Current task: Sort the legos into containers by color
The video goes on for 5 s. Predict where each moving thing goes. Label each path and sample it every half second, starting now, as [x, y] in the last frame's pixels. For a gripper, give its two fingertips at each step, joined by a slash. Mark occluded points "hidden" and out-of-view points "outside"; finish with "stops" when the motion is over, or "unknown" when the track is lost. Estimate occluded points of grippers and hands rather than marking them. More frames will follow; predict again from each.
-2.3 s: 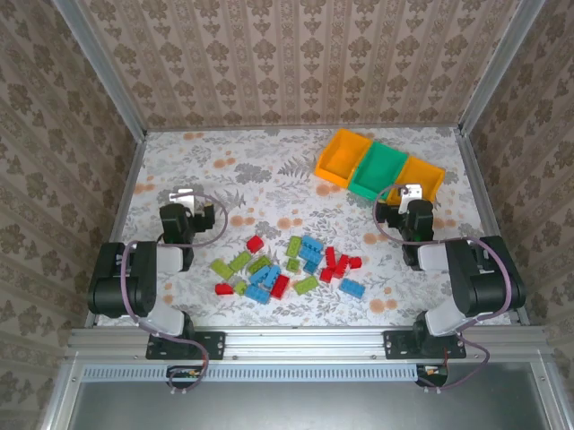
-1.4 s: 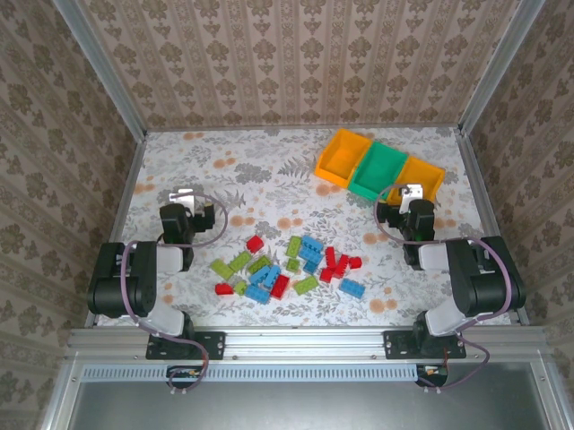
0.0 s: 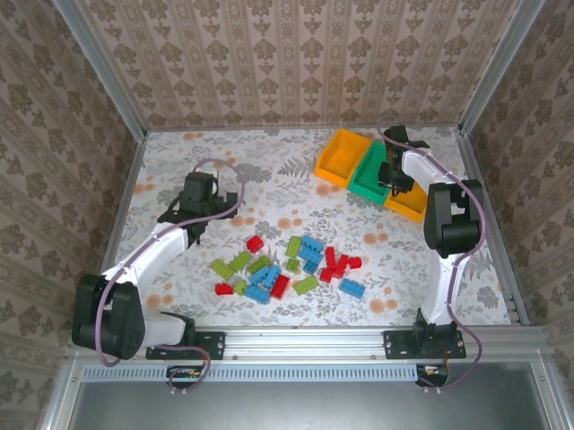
joined orange and green bins: [377, 174] [341, 181] [335, 190] stops
long blue brick: [312, 244] [312, 244] [312, 244] [312, 244] [312, 244] hidden hidden hidden [336, 196] hidden [337, 194]
robot's left gripper: [196, 198]/[229, 199] [193, 202]/[226, 202] [193, 206]/[225, 205] [194, 204]/[226, 204] [195, 204]/[227, 203] [195, 204]/[227, 203] [197, 206]/[229, 205] [217, 204]/[248, 209] [231, 210]/[261, 219] [227, 212]/[258, 220] [225, 212]/[255, 219]
robot's right gripper: [386, 185]/[397, 188] [357, 189]/[364, 190] [347, 195]/[362, 196] [313, 223]/[334, 212] [307, 248]/[323, 236] [307, 244]/[315, 238] [312, 231]/[318, 228] [332, 193]/[338, 193] [331, 189]/[343, 189] [310, 216]/[331, 208] [301, 252]/[318, 239]

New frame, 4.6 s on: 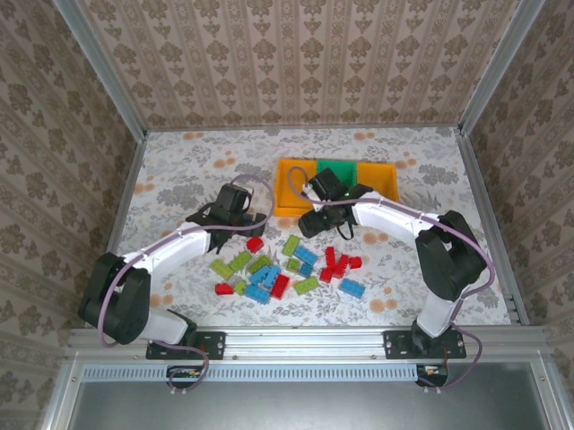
long blue brick: [306, 255] [306, 255] hidden hidden hidden hidden hidden [326, 199] stops
square red brick: [255, 244] [255, 244] [255, 244] [255, 244] [255, 244] [255, 244] [255, 244] hidden hidden hidden [281, 194]
long green brick: [259, 265] [259, 265] [259, 265] [259, 265] [259, 265] [259, 265] [259, 265] [259, 265] [256, 266] [250, 270] [248, 271]
robot's left gripper: [227, 213]/[257, 220] [224, 212]/[255, 219] [224, 212]/[254, 218] [224, 212]/[254, 218] [223, 212]/[254, 218] [223, 212]/[254, 218] [228, 215]/[258, 223] [236, 229]/[263, 238] [244, 241]/[266, 249] [251, 244]/[260, 248] [267, 212]/[275, 215]
robot's right gripper: [307, 227]/[327, 217] [299, 255]/[315, 241] [300, 264]/[315, 249] [304, 259]/[318, 246] [305, 257]/[312, 250] [312, 217]/[320, 215] [328, 189]/[337, 189] [326, 193]/[343, 194] [323, 190]/[345, 192] [332, 200]/[356, 202] [345, 222]/[369, 224]

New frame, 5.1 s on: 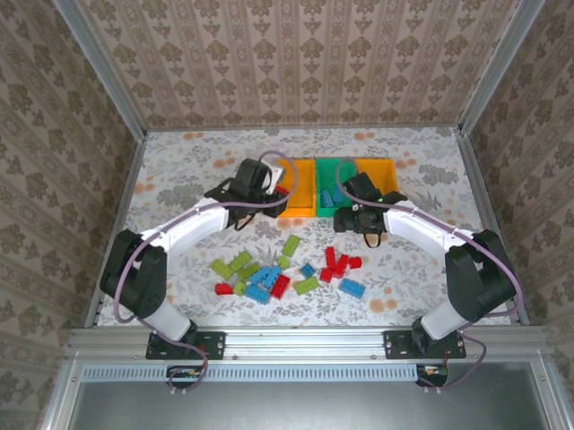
joined orange and green bins: [336, 187] [336, 187] [336, 187] [336, 187] [336, 187] [336, 187] [336, 187] [336, 187] [334, 187] [328, 187] [316, 188]
long blue brick: [338, 195] hidden hidden hidden hidden [338, 195] [338, 195] [338, 195] [336, 195] [330, 195] [319, 195]
long blue brick: [326, 199] [326, 199] hidden hidden hidden [326, 199] [326, 199] [326, 199] [324, 199] [318, 198] [313, 198]
square red brick: [281, 194] hidden hidden hidden [298, 201] [298, 201] [298, 201] [298, 201] [298, 201] hidden hidden
long red brick: [330, 257] [330, 257] [325, 250] [320, 244] [313, 230] [297, 189] [295, 187] [293, 185] [290, 183] [285, 183] [274, 183]
robot's left gripper: [275, 199]/[283, 202] [293, 192]/[301, 194] [292, 190]/[304, 192] [282, 189]/[300, 191] [251, 196]/[271, 197] [231, 229]/[252, 230] [229, 246]/[249, 245] [258, 236]/[277, 239] [284, 244]/[302, 249] [285, 242]/[296, 246] [279, 240]/[287, 242]
robot's right gripper: [341, 224]/[364, 225] [326, 244]/[346, 243] [324, 252]/[337, 250] [325, 253]/[332, 252] [308, 217]/[314, 216] [295, 181]/[301, 181] [290, 176]/[305, 177] [297, 180]/[319, 182] [354, 180]/[379, 188] [347, 190]/[369, 195] [328, 193]/[338, 194]

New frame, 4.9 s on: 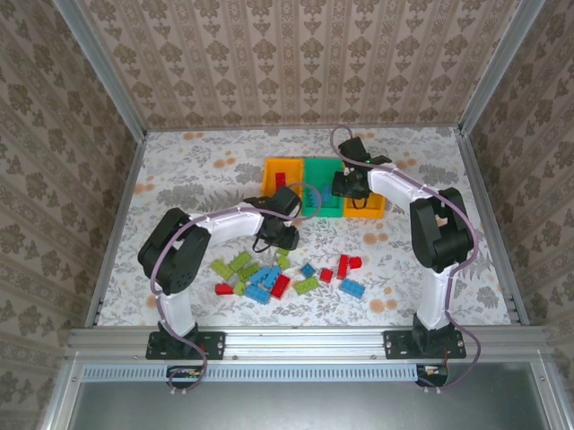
joined orange and green bins: [323, 187] [296, 191] stops
long blue brick: [326, 194] [299, 198] [298, 198] [298, 198] [298, 198] hidden hidden hidden [298, 198] stops
long blue brick: [313, 198] hidden [286, 203] [286, 203] [286, 203] hidden hidden hidden [286, 203] stops
long red brick: [281, 182] [254, 188] hidden hidden hidden hidden hidden [252, 188] stops
long green brick: [286, 245] [287, 230] [314, 203] [334, 197] [340, 201] hidden hidden hidden [340, 201] stops
long red brick: [343, 267] [343, 267] [343, 267] [343, 267] [343, 267] [330, 256] [310, 237] [290, 218] [266, 192] [262, 185] [263, 186]
robot's left gripper: [282, 241]/[291, 244] [278, 228]/[287, 230] [311, 191]/[320, 193] [331, 188]/[340, 188] [332, 185]/[350, 183] [315, 185]/[340, 186] [288, 183]/[315, 183] [236, 194]/[265, 190] [204, 225]/[234, 218] [208, 244]/[237, 236] [205, 273]/[231, 254]
robot's right gripper: [337, 191]/[347, 192] [303, 197]/[320, 199] [350, 178]/[375, 187] [363, 225]/[388, 233] [353, 257]/[374, 260] [339, 271]/[361, 273] [329, 266]/[342, 267] [303, 231]/[310, 232] [260, 188]/[265, 189] [255, 179]/[269, 184] [254, 183]/[271, 189]

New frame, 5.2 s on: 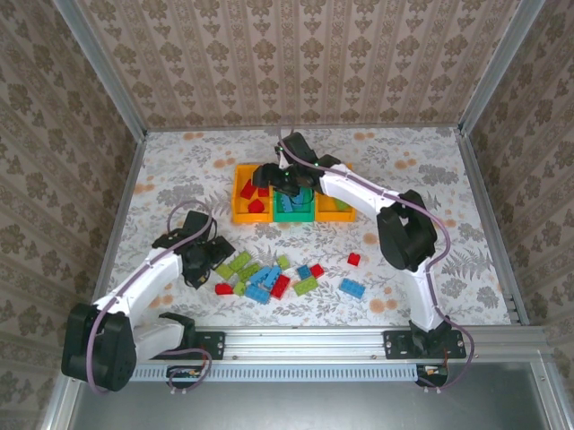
long green brick: [222, 269] [222, 269] [218, 273] [221, 249] [280, 208] [330, 179] [340, 196] stops
robot's left gripper: [205, 276]/[227, 254] [208, 276]/[223, 258] [208, 277]/[218, 267] [213, 247]/[220, 240] [256, 191]/[265, 186] [329, 168]/[337, 165] [326, 174]/[345, 166] [269, 171]/[293, 161] [230, 193]/[254, 180] [226, 200]/[249, 186] [223, 204]/[247, 189]
robot's right gripper: [256, 183]/[274, 188] [281, 192]/[300, 198] [321, 188]/[343, 196] [347, 213]/[370, 221] [352, 221]/[374, 230] [357, 232]/[379, 240] [349, 236]/[372, 242] [285, 245]/[306, 239] [280, 263]/[296, 255] [281, 261]/[293, 256] [286, 258]/[298, 253]

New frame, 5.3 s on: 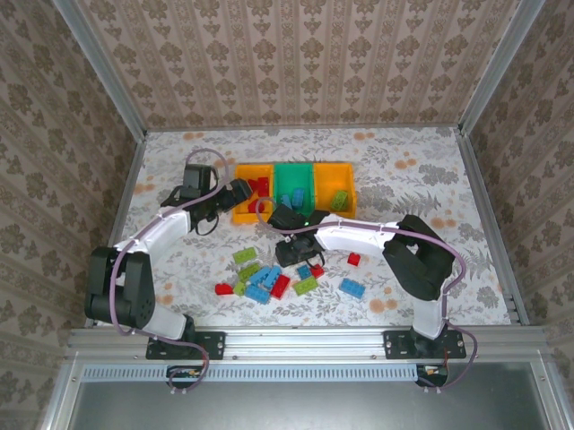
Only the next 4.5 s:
robot's left gripper: [223, 206]/[246, 192] [221, 207]/[244, 193] [219, 207]/[243, 193] [214, 217]/[239, 203] [222, 246]/[250, 236] [228, 261]/[258, 252] [231, 261]/[256, 253] [236, 255]/[254, 249] [281, 196]/[298, 193] [328, 182]/[343, 181]
robot's right gripper: [285, 259]/[298, 254] [288, 262]/[296, 258] [292, 238]/[299, 236] [331, 193]/[338, 195] [325, 190]/[338, 192] [322, 184]/[346, 188] [343, 187]/[369, 192] [356, 194]/[383, 201] [369, 206]/[396, 215] [364, 230]/[390, 237]

